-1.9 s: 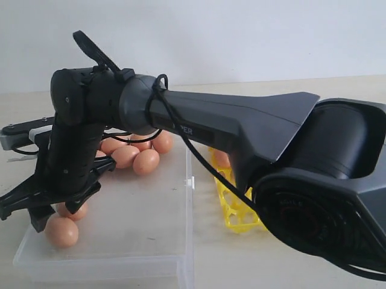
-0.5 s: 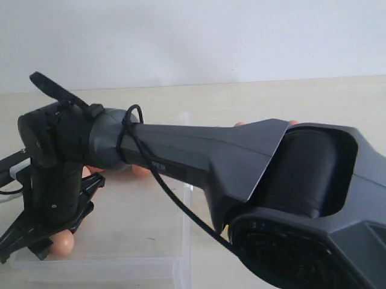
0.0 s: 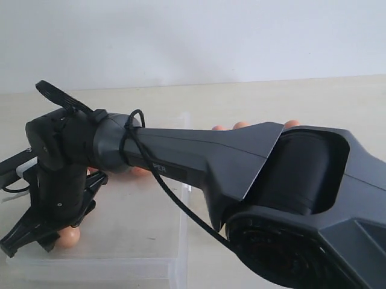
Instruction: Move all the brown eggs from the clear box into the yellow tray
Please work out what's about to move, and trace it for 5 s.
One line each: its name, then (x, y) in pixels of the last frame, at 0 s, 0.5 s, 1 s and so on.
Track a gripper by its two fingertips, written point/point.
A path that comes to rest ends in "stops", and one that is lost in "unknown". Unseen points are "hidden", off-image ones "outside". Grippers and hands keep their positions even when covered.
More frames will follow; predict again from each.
brown egg: (65, 235) hidden (256, 95) hidden hidden hidden hidden (276, 149) stops
robot's right gripper: (46, 248)/(72, 227) (15, 189)/(41, 165) (161, 104)/(189, 90) (271, 108)/(297, 105) (261, 132)/(285, 130) (260, 142)/(283, 139) (266, 136)/(289, 134) (263, 130)/(286, 127) (263, 131)/(286, 128) stops

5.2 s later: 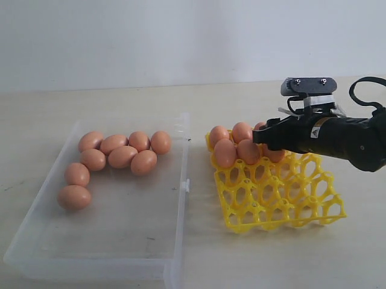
brown egg: (74, 197) (74, 197) (74, 197) (74, 197) (74, 198) (73, 198) (72, 199) hidden hidden hidden (241, 92)
robot's right gripper: (261, 132)/(289, 130) (245, 103)/(270, 102) (118, 170)/(121, 169) (81, 189)/(104, 169) (59, 196)/(80, 175) (56, 204)/(76, 183) (57, 215)/(82, 188) (61, 215)/(81, 193) (54, 201)/(76, 179) (112, 137)/(139, 120) (266, 105)/(294, 99)

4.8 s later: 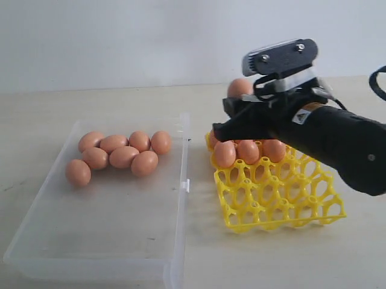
brown egg: (241, 92) hidden hidden hidden (295, 146) stops
robot's right gripper: (220, 105)/(249, 95) (288, 131)/(314, 130) (283, 138)/(308, 137) (283, 139)/(308, 139) (283, 139)/(308, 139) (282, 141)/(310, 141) (288, 108)/(318, 108) (255, 98)/(283, 97) (171, 103)/(173, 102) (109, 159)/(133, 153) (117, 154)/(146, 150)

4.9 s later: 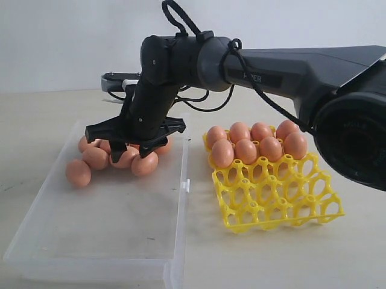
brown egg: (145, 163) (145, 163) (145, 163) (149, 162) (152, 160) (142, 146) hidden hidden hidden hidden hidden
robot's right gripper: (114, 159)/(142, 155) (127, 141)/(155, 139) (134, 158)/(161, 157) (137, 168)/(164, 165) (139, 162)/(163, 158) (136, 158)/(159, 151) (101, 140)/(126, 130) (150, 113)/(176, 105) (224, 117)/(249, 111) (229, 135)/(253, 128) (220, 141)/(244, 133)

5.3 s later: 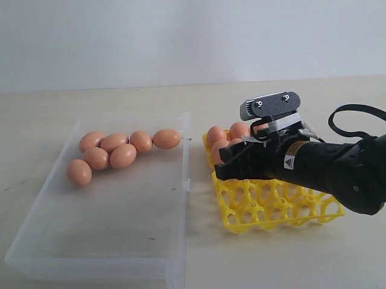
robot's right gripper: (221, 153)/(245, 146) (218, 168)/(241, 160) (213, 168)/(235, 161) (211, 168)/(236, 161) (209, 159)/(236, 153) (191, 101)/(221, 97) (155, 116)/(155, 116) (97, 160)/(101, 158) (55, 154)/(83, 148) (63, 166)/(90, 160) (67, 168)/(93, 163)

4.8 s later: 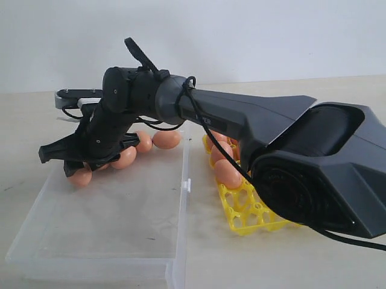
brown egg: (79, 173) (80, 172) (82, 170) (89, 174) (97, 151) (106, 128) (168, 113) (237, 131) (262, 142) (257, 149) (254, 159)
robot's right gripper: (67, 172)/(93, 167) (66, 167)/(93, 161) (69, 175)/(97, 169) (75, 178)/(101, 170) (55, 195)/(81, 179) (68, 171)/(96, 154) (194, 122)/(222, 111) (255, 142)/(283, 133) (251, 154)/(278, 146) (243, 158)/(268, 148) (246, 169)/(271, 160)

